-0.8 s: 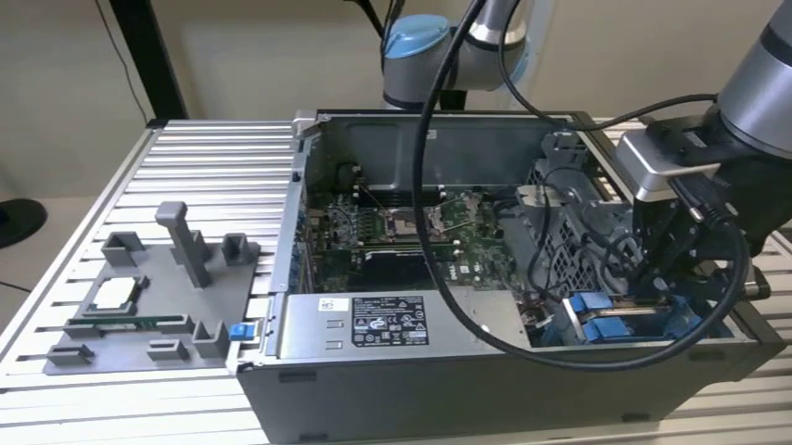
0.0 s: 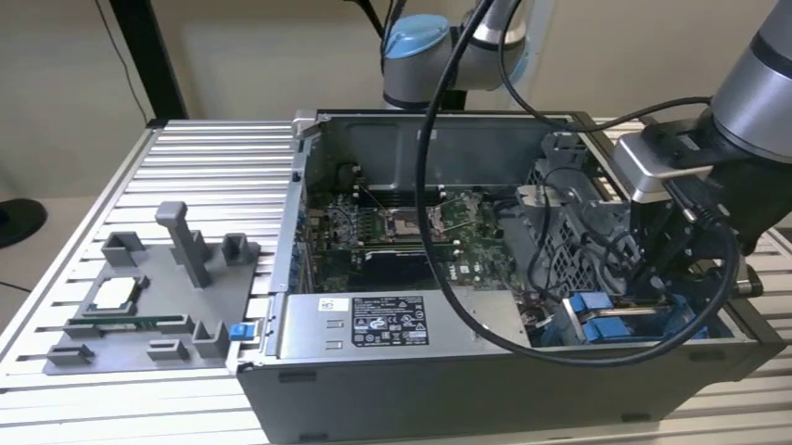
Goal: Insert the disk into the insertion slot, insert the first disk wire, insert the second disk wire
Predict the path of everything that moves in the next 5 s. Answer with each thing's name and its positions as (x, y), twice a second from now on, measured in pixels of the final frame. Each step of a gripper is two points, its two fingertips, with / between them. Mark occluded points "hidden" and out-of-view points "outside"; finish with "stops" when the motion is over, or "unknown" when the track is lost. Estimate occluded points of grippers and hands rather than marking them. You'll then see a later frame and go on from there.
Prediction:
gripper: (642, 286)/(642, 286) (644, 284)/(644, 284) (644, 285)/(644, 285) (643, 287)/(643, 287) (642, 288)/(642, 288) (642, 289)/(642, 289) (641, 289)/(641, 289) (640, 291)/(640, 291) (621, 250)/(671, 328) (623, 247)/(673, 324) (632, 232)/(685, 310)

